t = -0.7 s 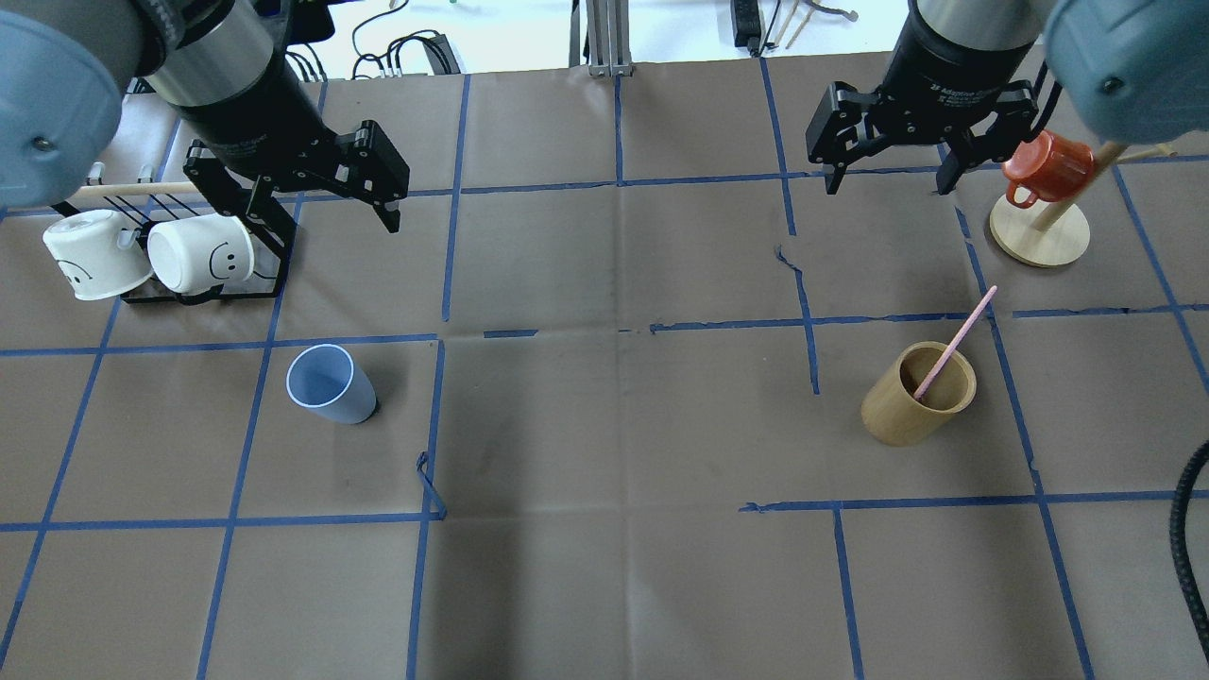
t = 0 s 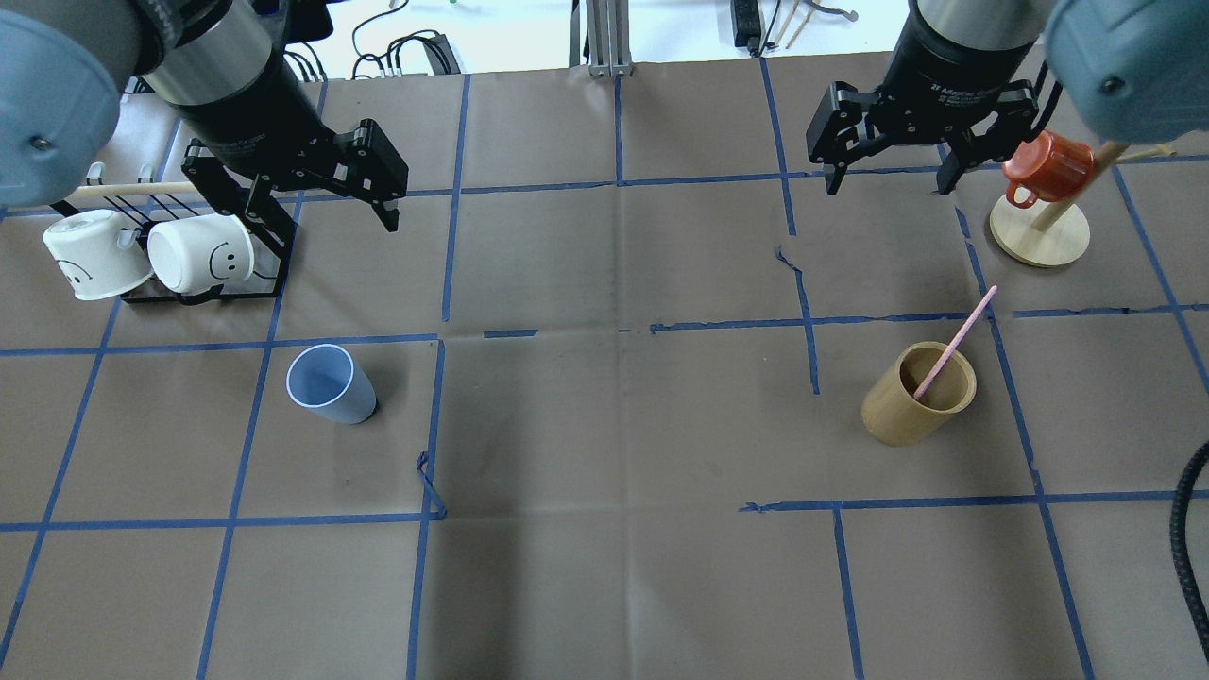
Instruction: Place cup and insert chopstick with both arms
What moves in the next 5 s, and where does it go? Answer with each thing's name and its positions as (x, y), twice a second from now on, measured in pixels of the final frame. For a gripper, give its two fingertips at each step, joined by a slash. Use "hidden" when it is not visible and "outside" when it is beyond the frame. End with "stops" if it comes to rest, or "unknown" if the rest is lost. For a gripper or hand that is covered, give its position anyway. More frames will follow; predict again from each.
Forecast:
light blue cup: (331, 383) (331, 383) (331, 383) (331, 383) (331, 383) (331, 385) (331, 386) (347, 379) (420, 341) (492, 303) (553, 294)
pink chopstick: (948, 351) (948, 351) (948, 351) (948, 351) (948, 351) (960, 342) (973, 331) (972, 314) (926, 273) (881, 233) (862, 213)
tan bamboo holder: (918, 393) (918, 393) (918, 393) (918, 393) (918, 393) (940, 391) (964, 389) (983, 387) stops
robot's left gripper: (295, 240)/(391, 228) (308, 296)/(400, 284) (315, 322)/(401, 311) (318, 328)/(399, 333) (332, 333)/(407, 339) (335, 370)/(407, 378) (341, 389)/(401, 397) (349, 391)/(365, 394) (375, 358)/(378, 359) (493, 290)/(496, 289) (587, 257)/(589, 255)
robot's right gripper: (824, 182)/(920, 181) (862, 175)/(960, 170) (936, 187)/(1031, 179) (920, 260)/(1005, 252) (911, 293)/(988, 287) (929, 293)/(969, 290) (955, 271)/(961, 270) (982, 214)/(989, 213) (991, 170)/(998, 169) (893, 113)/(901, 113) (854, 110)/(861, 110)

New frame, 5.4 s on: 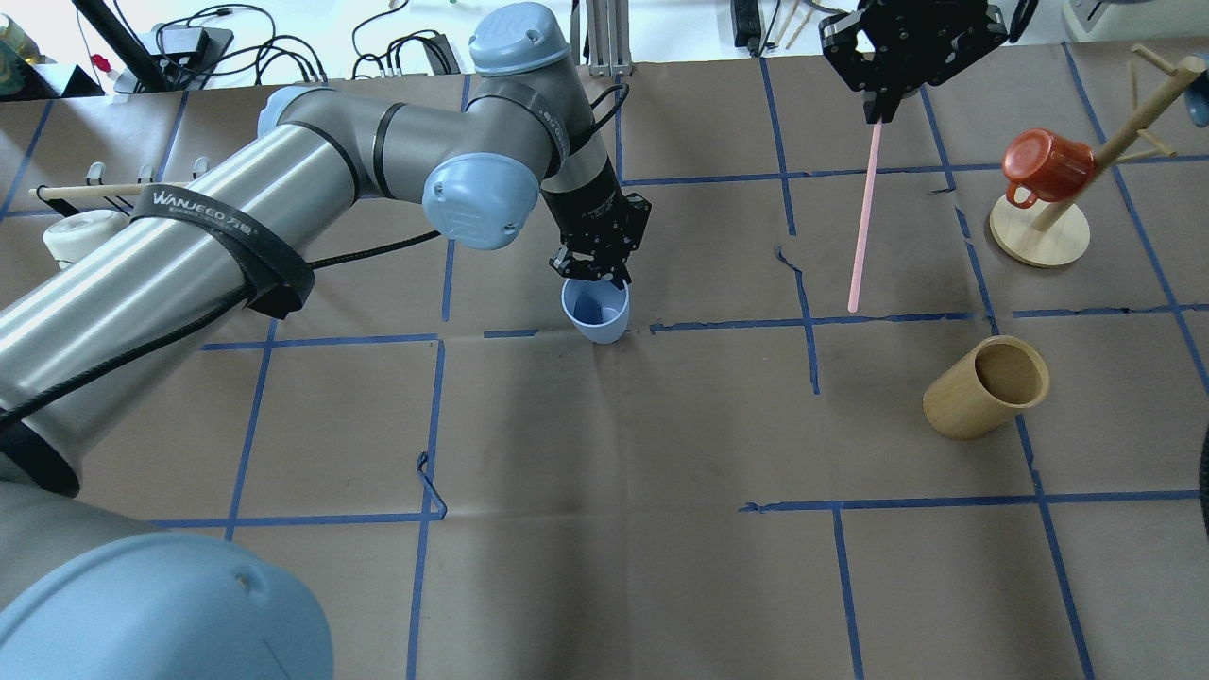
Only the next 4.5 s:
pink chopstick: (865, 212) (858, 212) (840, 195) (794, 171) (655, 176) (597, 216) (600, 249) stops
robot's left gripper: (610, 271)/(613, 269) (604, 276)/(613, 268) (535, 253)/(596, 212) (391, 238)/(471, 210) (309, 243)/(396, 229) (292, 234)/(383, 225) (277, 238)/(369, 228) (280, 228)/(370, 217) (278, 226)/(370, 215) (283, 236)/(375, 225)
robot's right gripper: (859, 109)/(866, 108) (853, 110)/(860, 109) (850, 100)/(857, 99) (764, 60)/(770, 60) (613, 80)/(620, 80) (578, 147)/(583, 147) (586, 175)/(592, 174) (573, 177)/(615, 175) (652, 125)/(743, 120) (818, 171)/(922, 167)

